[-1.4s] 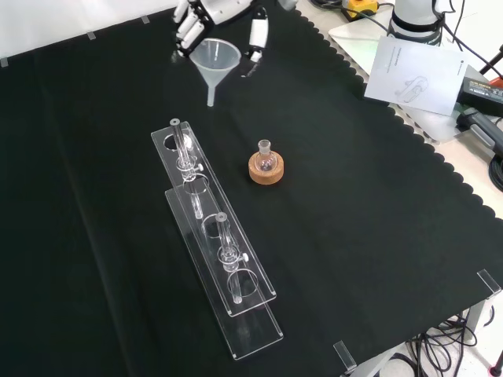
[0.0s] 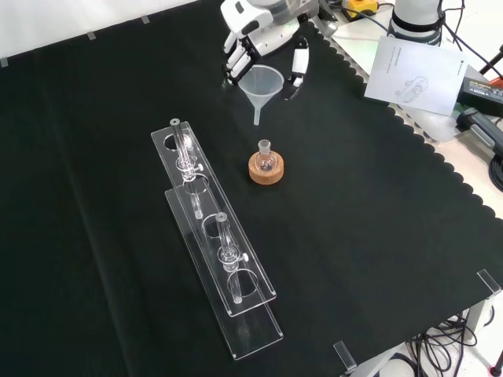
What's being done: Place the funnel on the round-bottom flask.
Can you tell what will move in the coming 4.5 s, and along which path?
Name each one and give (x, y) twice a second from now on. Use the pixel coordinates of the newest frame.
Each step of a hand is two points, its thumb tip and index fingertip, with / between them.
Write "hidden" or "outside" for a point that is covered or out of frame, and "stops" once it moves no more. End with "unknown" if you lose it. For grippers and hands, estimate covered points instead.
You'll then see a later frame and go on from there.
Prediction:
translucent plastic funnel: (260, 87) (262, 98) (264, 108) (265, 115) (266, 123) (265, 128) (262, 129) stops
white five-fingered robot hand: (288, 97)/(226, 86) (290, 107)/(229, 97) (291, 117)/(231, 109) (293, 125)/(233, 118) (294, 132)/(235, 126) (292, 135)/(233, 131) (292, 137)/(229, 134) (297, 138)/(227, 134) (298, 127)/(224, 119) (296, 112)/(219, 102)

